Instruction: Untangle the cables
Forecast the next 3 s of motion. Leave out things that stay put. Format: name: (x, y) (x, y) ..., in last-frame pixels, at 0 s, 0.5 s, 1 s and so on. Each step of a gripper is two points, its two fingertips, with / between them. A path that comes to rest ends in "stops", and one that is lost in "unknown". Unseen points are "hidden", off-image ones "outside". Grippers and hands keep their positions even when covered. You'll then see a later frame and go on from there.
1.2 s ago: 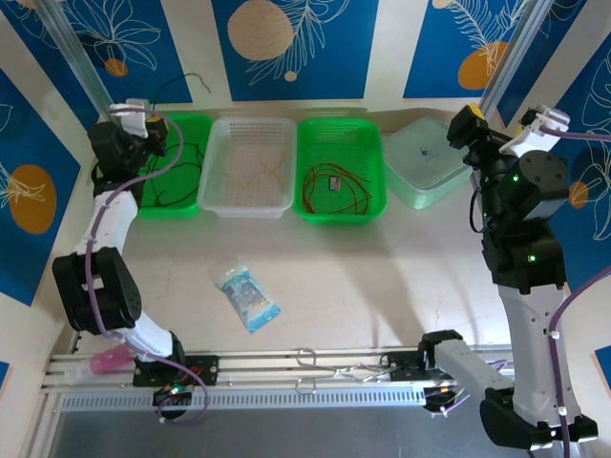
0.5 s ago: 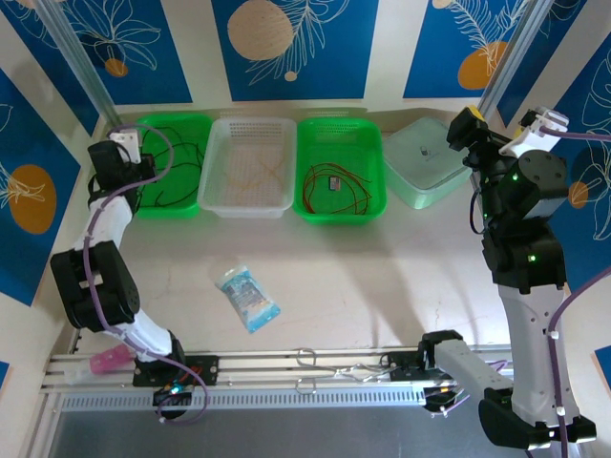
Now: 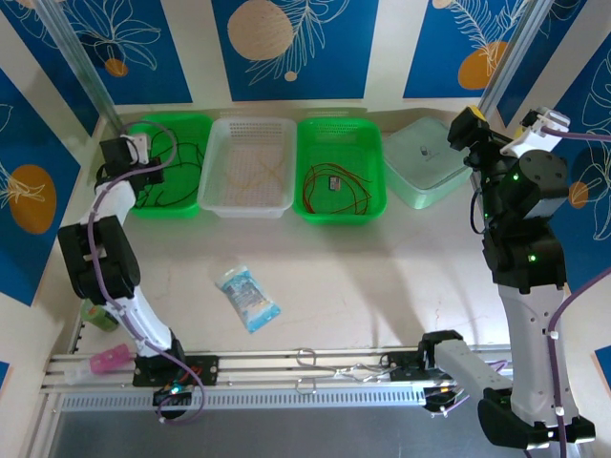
black cable: (160, 172) (165, 170) (169, 167) (173, 165) stops
robot's left gripper: (158, 167)/(158, 167) (177, 175)/(178, 175) (182, 179)/(193, 177) (154, 133)/(185, 131) (185, 173)/(217, 174) (182, 208)/(214, 209) (178, 211)/(211, 211)
robot's right gripper: (476, 110)/(520, 130) (471, 110)/(514, 130) (470, 104)/(513, 125) (459, 108)/(502, 126) (384, 195)/(420, 194) (391, 206)/(424, 206) (394, 214)/(426, 214)

